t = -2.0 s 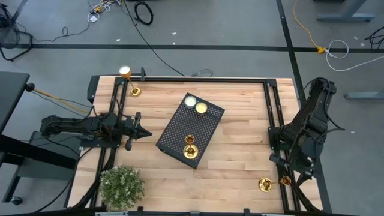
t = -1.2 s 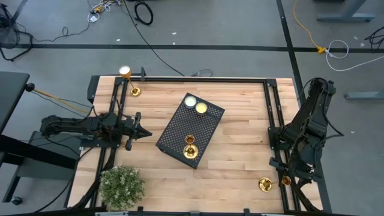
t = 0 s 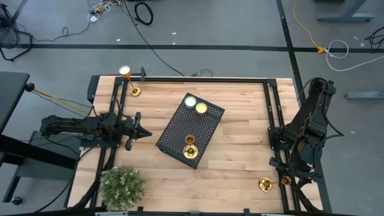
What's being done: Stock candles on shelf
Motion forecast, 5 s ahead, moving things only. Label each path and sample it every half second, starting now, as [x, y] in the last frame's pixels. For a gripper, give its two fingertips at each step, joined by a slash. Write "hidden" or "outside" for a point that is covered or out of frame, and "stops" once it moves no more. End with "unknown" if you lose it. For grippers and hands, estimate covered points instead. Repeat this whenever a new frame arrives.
tall gold candle holder: [274, 183] [275, 183] [275, 183] [275, 183] [275, 184] [271, 181] [262, 173] [246, 158] [228, 142] [209, 128] [192, 118]
robot's right gripper: [296, 194]/[281, 188] [294, 194]/[282, 188] [293, 193]/[284, 189] [292, 193]/[284, 189] [293, 193]/[285, 190] [287, 190]/[280, 185] [277, 182]/[270, 177] [262, 169]/[255, 163] [235, 143]/[231, 136] [207, 121]/[205, 114] [187, 116]/[186, 110]

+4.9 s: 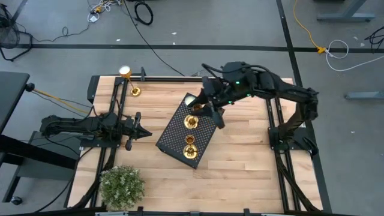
tall gold candle holder: [194, 116] [187, 122] [184, 126] [182, 133] [179, 134] [178, 136] [179, 136] [179, 136] [179, 133] [181, 131] [181, 129]
robot's right gripper: [190, 114]/[189, 108] [180, 119]/[179, 113] [181, 123]/[179, 117] [177, 131]/[175, 125] [173, 134]/[171, 127] [171, 135]/[169, 129] [171, 135]/[169, 129] [171, 134]/[169, 128] [171, 130]/[169, 124] [175, 129]/[173, 123] [175, 128]/[173, 122]

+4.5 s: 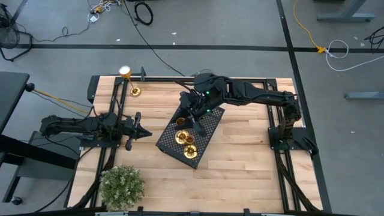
tall gold candle holder: [181, 131] [181, 129] [182, 130] [181, 130] [180, 126] [184, 124] [187, 125] [187, 131] stops
robot's right gripper: [175, 129]/[173, 123] [175, 128]/[173, 122] [175, 129]/[173, 123] [176, 127]/[173, 121] [177, 123]/[174, 117] [184, 120]/[181, 114] [184, 121]/[182, 115] [183, 130]/[180, 124] stops

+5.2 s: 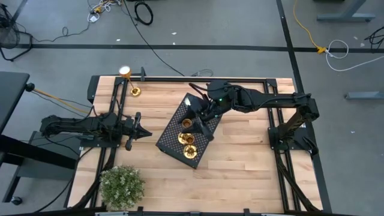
robot's right gripper: [181, 133]/[178, 124] [185, 132]/[180, 120] [198, 128]/[193, 115] [214, 126]/[210, 114] [221, 127]/[217, 114] [222, 129]/[218, 117] [223, 133]/[218, 120] stops

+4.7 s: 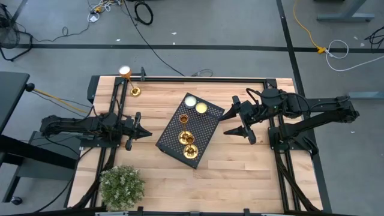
robot's right gripper: [223, 133]/[218, 120] [224, 133]/[221, 121] [227, 129]/[225, 118] [232, 132]/[230, 122] [234, 131]/[233, 120] [236, 130]/[234, 119] [231, 126]/[230, 115] [216, 118]/[218, 106] [207, 117]/[212, 103] [203, 109]/[208, 95] [197, 109]/[202, 96]

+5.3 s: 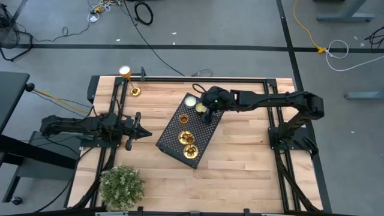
yellow candle in glass: [201, 109] [201, 109] [201, 109] [204, 109] [208, 110] [214, 113] stops
robot's right gripper: [195, 113]/[201, 99] [196, 114]/[201, 101] [198, 113]/[201, 103] [201, 114]/[205, 103] [207, 117]/[210, 106] [210, 119]/[214, 108] [211, 120]/[214, 109] [212, 124]/[216, 110] [210, 105]/[216, 90] [199, 105]/[201, 89] [191, 107]/[192, 92]

